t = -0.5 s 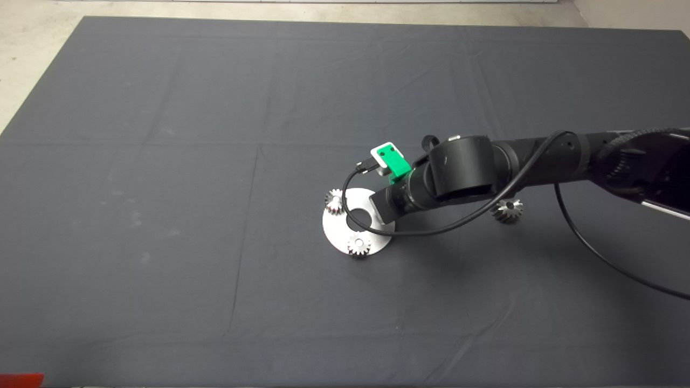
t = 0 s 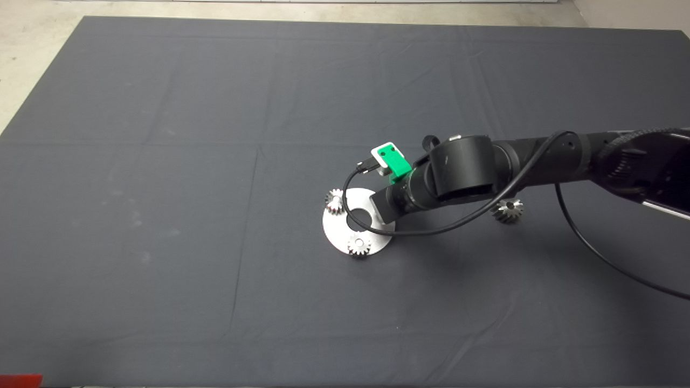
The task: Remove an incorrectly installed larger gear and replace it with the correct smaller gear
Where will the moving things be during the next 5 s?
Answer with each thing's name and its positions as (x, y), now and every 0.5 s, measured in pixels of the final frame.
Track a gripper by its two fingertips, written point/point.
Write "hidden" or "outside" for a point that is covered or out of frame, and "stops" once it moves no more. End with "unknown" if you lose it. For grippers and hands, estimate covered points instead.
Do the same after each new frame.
robot's left gripper: outside/(41, 376) outside/(41, 376) outside/(41, 376) outside/(41, 377) outside/(40, 377) outside/(39, 378) outside/(42, 378) (0, 383)/(51, 379) (14, 382)/(62, 378) (37, 382)/(82, 379) (81, 365)/(125, 369)
robot's right gripper: (383, 209)/(397, 203) (382, 210)/(397, 202) (383, 216)/(402, 207) (382, 218)/(404, 207) (405, 168)/(439, 150) (486, 192)/(533, 169) (537, 224)/(589, 203) (543, 231)/(598, 216) (546, 236)/(601, 221) (547, 239)/(603, 224) (546, 242)/(601, 227)

